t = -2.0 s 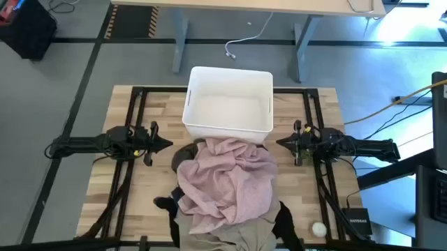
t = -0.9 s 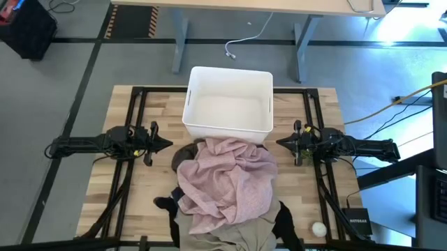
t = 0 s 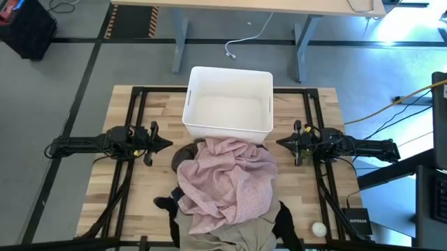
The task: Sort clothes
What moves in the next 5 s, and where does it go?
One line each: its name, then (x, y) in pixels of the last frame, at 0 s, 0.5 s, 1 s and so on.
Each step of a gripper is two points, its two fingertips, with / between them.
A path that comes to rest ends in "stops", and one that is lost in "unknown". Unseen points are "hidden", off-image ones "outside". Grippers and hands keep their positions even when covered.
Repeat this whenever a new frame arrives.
pink towel: (227, 182) (227, 182) (227, 182) (227, 182) (227, 182) (227, 182) (228, 181) (230, 178) (224, 149) (219, 120) (213, 91)
robot's left gripper: (173, 144)/(173, 145) (154, 130)/(153, 130) (175, 130)/(175, 130) (199, 153)/(198, 155) (223, 168)/(221, 181) (233, 170)/(232, 183) (231, 174)/(230, 186) (231, 162)/(231, 166) (245, 156)/(245, 156) (240, 106)/(240, 106) (188, 12)/(188, 12)
robot's right gripper: (276, 143)/(276, 142) (276, 143)/(276, 142) (282, 131)/(282, 130) (284, 126)/(284, 125) (283, 129)/(283, 128) (281, 134)/(281, 126) (280, 136)/(281, 125) (279, 131)/(282, 121) (280, 129)/(283, 119) stops

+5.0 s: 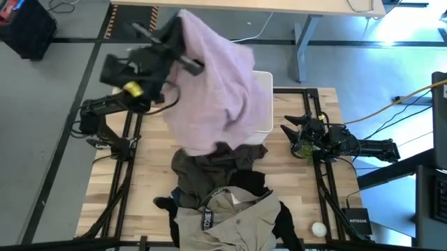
pink towel: (213, 91) (212, 106) (212, 109) (213, 109) (213, 109) (213, 109) (213, 109) (218, 104) (227, 102) stops
robot's left gripper: (188, 12)/(188, 12) (232, 57)/(233, 58) (208, 67)/(213, 75) (190, 106)/(194, 115) (175, 130)/(180, 138) (182, 125)/(186, 132) (189, 123)/(190, 124) (207, 97)/(207, 97) (212, 72)/(215, 75) (198, 110)/(201, 120) (196, 166)/(196, 178)

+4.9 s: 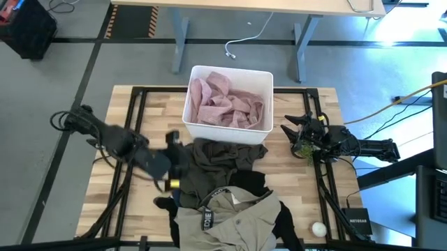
navy blue cloth: (190, 199) (190, 199) (190, 199) (190, 198) (190, 198) (187, 183) (190, 148) (208, 102) (226, 95) (228, 101) (231, 108)
robot's left gripper: (195, 156)/(195, 168) (183, 186)/(184, 197) (173, 192)/(176, 202) (179, 188)/(181, 197) (184, 191)/(184, 192) (187, 172)/(187, 172) (181, 111)/(181, 112) (200, 65)/(200, 66) (220, 56)/(221, 57) (209, 78)/(215, 86) (186, 137)/(189, 147)

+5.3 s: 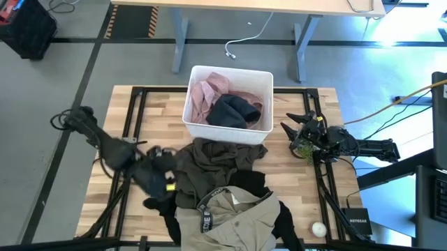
black socks: (167, 211) (167, 207) (167, 203) (165, 195) (167, 173) (190, 148) (218, 112) (221, 107) (219, 112) stops
robot's left gripper: (176, 169)/(179, 180) (170, 197)/(173, 206) (166, 195)/(168, 203) (161, 178)/(161, 179) (166, 161)/(167, 162) (189, 133)/(190, 134) (214, 92)/(216, 93) (207, 75)/(212, 79) (197, 98)/(203, 105) (194, 140)/(197, 149) (194, 139)/(198, 148)
robot's right gripper: (280, 124)/(286, 114) (281, 123)/(286, 114) (280, 123)/(286, 114) (281, 122)/(287, 113) (281, 122)/(288, 113) (281, 122)/(288, 113) (281, 122)/(288, 113) (281, 122)/(287, 113) (279, 125)/(285, 115) (284, 136)/(283, 125) (273, 153)/(269, 140)

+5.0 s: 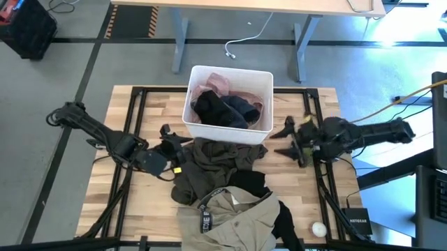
khaki trousers: (229, 223) (229, 223) (229, 223) (228, 223) (226, 221) (227, 212) (237, 180) (243, 154) (243, 142) (298, 190) (322, 228)
black garment: (269, 211) (269, 211) (269, 211) (268, 210) (266, 206) (267, 203) (261, 188) (257, 172) (256, 164) (279, 187) (292, 201)
robot's left gripper: (194, 139)/(198, 148) (197, 154)/(199, 164) (197, 159)/(198, 170) (198, 158)/(199, 169) (197, 158)/(199, 169) (197, 158)/(198, 169) (197, 158)/(198, 169) (197, 158)/(198, 169) (197, 158)/(198, 169) (198, 157)/(199, 168) (209, 161)/(210, 172)
robot's right gripper: (273, 153)/(269, 140) (268, 187)/(263, 172) (265, 210)/(260, 196) (258, 204)/(254, 192) (250, 187)/(249, 186) (250, 171)/(250, 170) (258, 133)/(258, 132) (271, 69)/(271, 68) (266, 92)/(266, 91) (302, 194)/(301, 193) (341, 215)/(340, 214)

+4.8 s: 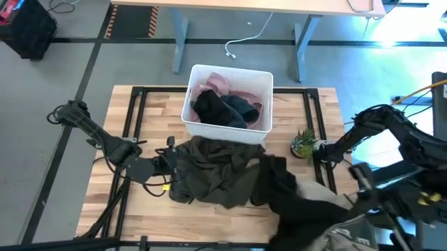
khaki trousers: (339, 227) (297, 230) (279, 231) (277, 231) (275, 224) (269, 209) (261, 131) (262, 73) (243, 63) (236, 67) (228, 87)
black garment: (296, 206) (285, 194) (280, 190) (279, 189) (272, 183) (255, 170) (259, 174) stops
robot's left gripper: (199, 157)/(200, 168) (231, 176)/(229, 188) (250, 196)/(245, 207) (262, 206)/(257, 217) (258, 181)/(258, 181) (223, 162)/(223, 162) (210, 164)/(210, 164) (213, 166)/(214, 170) (209, 163)/(211, 171) (196, 139)/(200, 148) (188, 139)/(193, 146)
robot's right gripper: (342, 222)/(342, 221) (317, 206)/(317, 205) (305, 206)/(305, 205) (304, 205)/(304, 205) (302, 202)/(302, 201) (304, 186)/(303, 185) (313, 92)/(314, 91) (305, 23)/(306, 23) (276, 1)/(277, 0) outside (226, 56)/(226, 56)

